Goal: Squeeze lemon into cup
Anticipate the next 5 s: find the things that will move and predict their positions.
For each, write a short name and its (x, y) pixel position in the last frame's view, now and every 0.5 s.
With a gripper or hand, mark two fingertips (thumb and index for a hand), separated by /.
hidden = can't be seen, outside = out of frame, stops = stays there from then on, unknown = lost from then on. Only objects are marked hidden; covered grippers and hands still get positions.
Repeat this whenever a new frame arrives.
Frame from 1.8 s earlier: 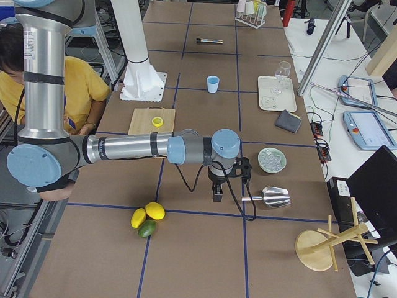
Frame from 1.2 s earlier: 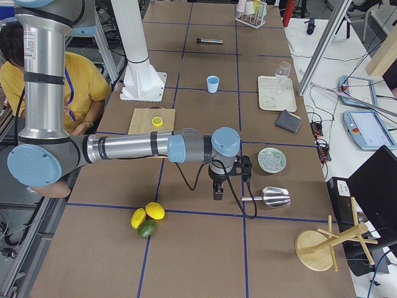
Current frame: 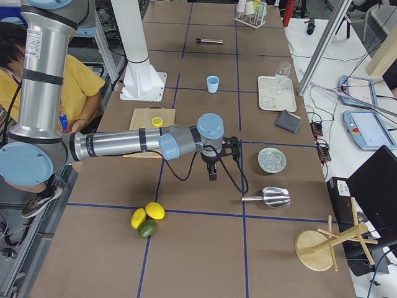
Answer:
hand on the left: outside outside outside (36, 135)/(38, 139) (46, 115)/(48, 119) (52, 102)/(54, 106) (53, 102)/(56, 106) (54, 102)/(57, 106) (54, 102)/(57, 105) (51, 99)/(54, 102) (49, 97)/(51, 99)
hand on the right: (69, 129)/(65, 132) outside outside outside outside (66, 128)/(61, 133) (63, 122)/(57, 127) (61, 117)/(53, 122) (59, 111)/(50, 117) (59, 106)/(49, 112) (58, 100)/(49, 107)
robot's right gripper: (210, 158)/(212, 177) (196, 136)/(197, 153) (182, 117)/(181, 132) (167, 115)/(166, 128) (161, 113)/(158, 125) (160, 114)/(158, 125) (160, 118)/(157, 129) (158, 118)/(156, 128) (157, 119)/(155, 127) (158, 117)/(156, 124) (158, 116)/(156, 122)

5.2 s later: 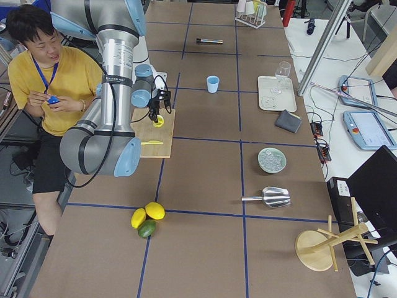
yellow lemon slice: (159, 120) (162, 117) (166, 112) (173, 102) (180, 92) (191, 85) (202, 79) (213, 73) hidden hidden hidden
yellow lemon slice: (159, 121) (162, 118) (166, 113) (173, 103) (180, 93) stops
hand on the left: (48, 96)/(50, 98) (49, 95)/(49, 98) (50, 96)/(49, 99) (51, 97)/(51, 101) (53, 99)/(53, 102) (53, 99)/(53, 102) (54, 99)/(54, 102) (55, 99)/(55, 102) (56, 98)/(58, 102) (58, 98)/(61, 101) (51, 89)/(52, 90)
hand on the right: (58, 98)/(48, 105) (57, 95)/(50, 101) (58, 95)/(52, 99) (61, 99)/(56, 103) (64, 103)/(59, 107) (66, 109)/(61, 113) (67, 114)/(62, 120) (69, 120)/(63, 127) (73, 126)/(68, 132) (77, 132)/(73, 136) (79, 135)/(76, 139)
robot's right gripper: (159, 115)/(157, 120) (161, 113)/(160, 117) (164, 110)/(162, 115) (169, 102)/(168, 107) (178, 90)/(177, 95) (194, 75)/(193, 80) (208, 69)/(206, 74) (212, 70)/(210, 75) (213, 72)/(211, 77) (213, 70)/(210, 79) (213, 69)/(209, 80)

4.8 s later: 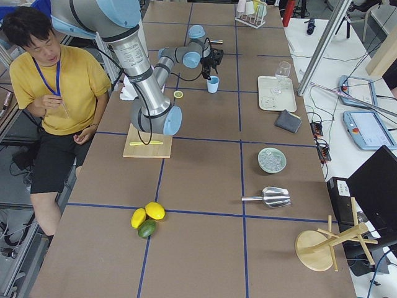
metal muddler with black tip: (210, 41) (210, 41) (210, 41) (210, 41) (210, 41) (210, 41) (210, 41) (210, 40) (213, 40) (219, 41) (224, 41)
hand on the left: (60, 97)/(62, 101) (40, 80)/(39, 76) (22, 63)/(19, 54) (24, 63)/(21, 54) (24, 67)/(20, 59) (45, 93)/(44, 91) (70, 122)/(74, 126) (75, 126)/(81, 132) (67, 112)/(71, 114) (50, 88)/(51, 84) (34, 63)/(31, 54)
hand on the right: (79, 135)/(76, 139) (78, 135)/(75, 139) (78, 135)/(75, 139) (78, 135)/(75, 139) (77, 135)/(74, 139) (74, 133)/(70, 138) (71, 132)/(67, 138) (75, 136)/(71, 141) stops
robot's left gripper: outside (224, 1)/(222, 5) (221, 18)/(220, 22) (218, 30)/(217, 36) (217, 36)/(215, 41) (216, 38)/(215, 43) (216, 39)/(215, 44) (215, 41)/(215, 43) (218, 39)/(218, 41) (228, 40)/(227, 41) (233, 41)/(231, 43)
robot's right gripper: (213, 69)/(209, 80) (213, 70)/(209, 81) (212, 78)/(208, 90) (213, 96)/(211, 109) (214, 103)/(213, 116) (214, 104)/(213, 117) (214, 104)/(213, 117) (214, 104)/(213, 117) (214, 103)/(213, 116) stops

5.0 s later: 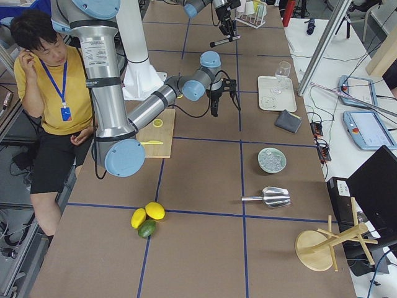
metal muddler with black tip: (225, 41) (226, 48) (227, 55) (226, 60) (224, 63) (221, 66) (220, 70) (220, 73) (220, 74) (221, 68) (224, 57)
hand on the left: (32, 61)/(29, 52) (34, 63)/(29, 54) (35, 65)/(30, 57) (42, 67)/(39, 60) (53, 69)/(55, 64) (64, 70)/(71, 69) (65, 91)/(71, 93) (65, 104)/(68, 107) (64, 99)/(67, 102) (62, 94)/(65, 97) (59, 89)/(62, 92)
robot's left gripper: (233, 42)/(231, 43) (235, 44)/(232, 45) (235, 49)/(233, 51) (230, 57)/(228, 59) (227, 61)/(225, 63) (227, 64)/(225, 66) (227, 66)/(225, 68) (226, 69)/(224, 71) (225, 70)/(223, 72) (225, 66)/(222, 68) (228, 50)/(225, 52)

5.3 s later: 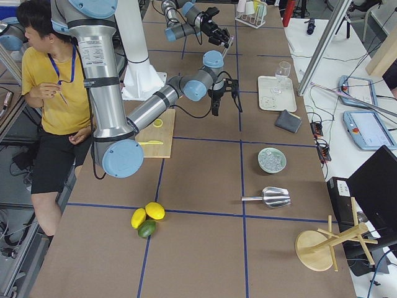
metal muddler with black tip: (226, 50) (222, 43) (219, 36) (216, 29) (215, 32) (214, 36) (213, 38) stops
hand on the left: (58, 85)/(61, 88) (59, 88)/(62, 90) (60, 90)/(63, 93) (61, 92)/(64, 95) (63, 91)/(66, 94) (65, 89)/(68, 93) (66, 88)/(70, 92) (66, 88)/(70, 92) (66, 89)/(70, 93) (65, 87)/(69, 91) (64, 84)/(68, 88)
robot's left gripper: (232, 44)/(229, 46) (236, 46)/(232, 48) (231, 36)/(228, 37) (222, 30)/(222, 31) (220, 32)/(220, 34) (219, 36)/(219, 38) (218, 38)/(218, 41) (218, 39)/(218, 41) (218, 39)/(218, 41) (219, 38)/(218, 42) (221, 33)/(219, 40)

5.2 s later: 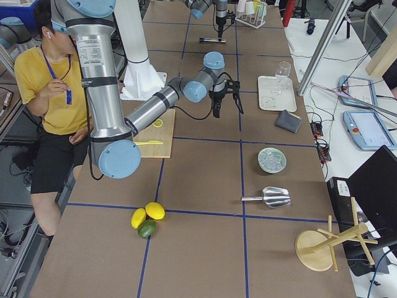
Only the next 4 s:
hand on the left: (64, 83)/(68, 87) outside outside outside outside outside (76, 122)/(81, 125) (75, 116)/(80, 119) (75, 108)/(79, 112)
hand on the right: (73, 136)/(69, 140) (78, 132)/(75, 136) (81, 129)/(78, 134) outside outside outside outside outside (72, 114)/(68, 118)
robot's left gripper: (224, 28)/(222, 34) (228, 7)/(224, 13) outside/(223, 1) outside outside outside outside outside outside
robot's right gripper: (220, 107)/(219, 121) (224, 128)/(225, 145) (227, 169)/(230, 189) (224, 182)/(228, 203) (223, 179)/(227, 201) (223, 178)/(227, 199) (222, 178)/(227, 199) (223, 184)/(227, 204) (219, 182)/(222, 203)

